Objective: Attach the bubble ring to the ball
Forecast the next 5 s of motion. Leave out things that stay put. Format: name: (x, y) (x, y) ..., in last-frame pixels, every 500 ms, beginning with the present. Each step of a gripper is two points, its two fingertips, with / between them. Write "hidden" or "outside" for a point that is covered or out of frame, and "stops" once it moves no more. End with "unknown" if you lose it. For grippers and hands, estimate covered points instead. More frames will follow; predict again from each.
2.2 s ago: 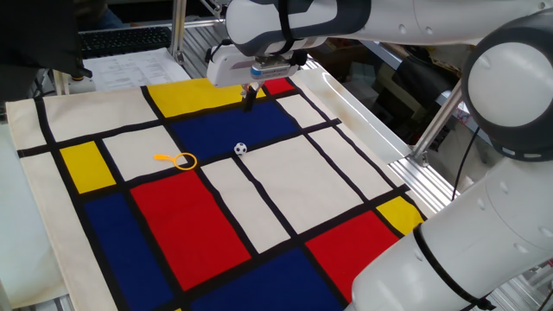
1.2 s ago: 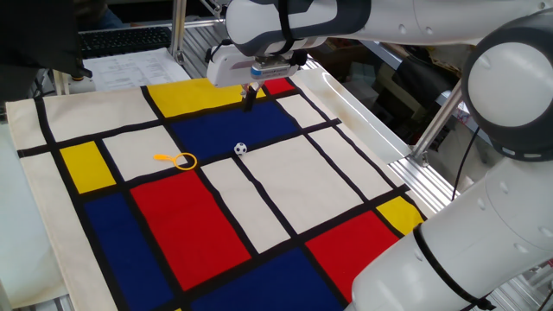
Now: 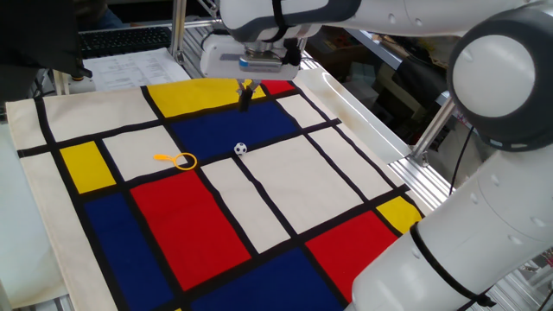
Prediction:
gripper: (242, 111)/(242, 111) (233, 108)/(233, 108) (221, 101)/(221, 100) (216, 95)/(216, 95) (217, 96)/(217, 96) (214, 95)/(214, 95) (214, 94)/(214, 94) (212, 96)/(212, 96) (206, 100)/(206, 100) (194, 105)/(194, 105) (186, 111)/(186, 111)

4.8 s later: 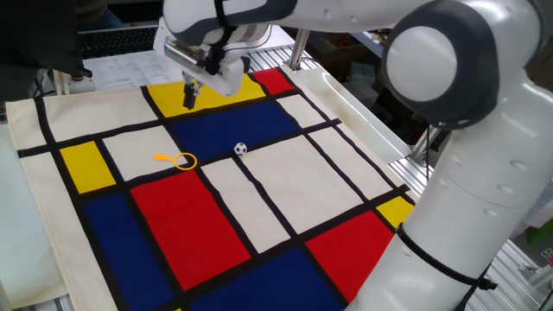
gripper: (188, 108)/(188, 108) (182, 115)/(182, 115) (182, 118)/(182, 118) (177, 124)/(177, 124) (172, 127)/(172, 127) (170, 129)/(170, 129) (167, 132)/(167, 132) (167, 134)/(167, 134) (165, 137)/(165, 137) (165, 143)/(165, 143) (163, 146)/(163, 146)

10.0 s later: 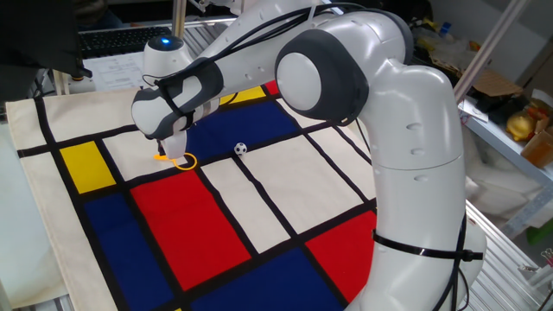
gripper: (162, 153)/(162, 153) (162, 153)/(162, 153) (162, 153)/(162, 153) (162, 153)/(162, 153) (162, 153)/(162, 153) (167, 167)/(158, 145) stops

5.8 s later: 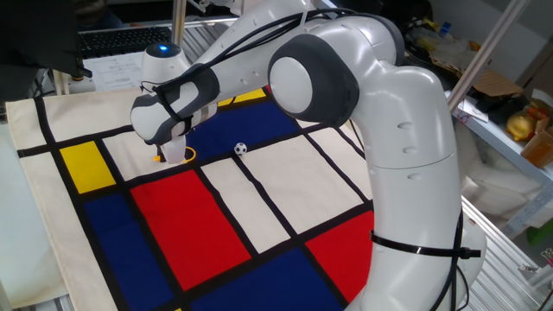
orange bubble ring: (176, 156) (176, 156) (176, 156) (178, 150) (179, 144) (182, 139) (186, 136) (196, 138) (206, 140) (217, 143) (220, 144)
gripper: (167, 169)/(157, 147) (167, 169)/(157, 147) (163, 160)/(162, 156) (164, 152)/(163, 150) (166, 149)/(165, 147) (168, 143)/(167, 141) (174, 142)/(173, 140) (179, 144)/(178, 142) (193, 146)/(191, 145) (206, 149)/(205, 147) (210, 151)/(208, 149)

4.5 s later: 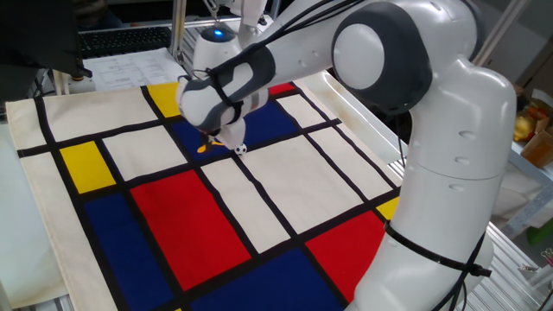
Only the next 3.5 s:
orange bubble ring: (217, 143) (220, 144) (221, 144) (222, 144) (223, 144) (225, 144) (229, 144) (234, 144)
gripper: (206, 149)/(205, 147) (210, 151)/(208, 149) (212, 150)/(210, 149) (212, 150)/(210, 149) (212, 150)/(210, 149) (212, 151)/(210, 149) (217, 151)/(215, 149) (226, 152)/(224, 151)

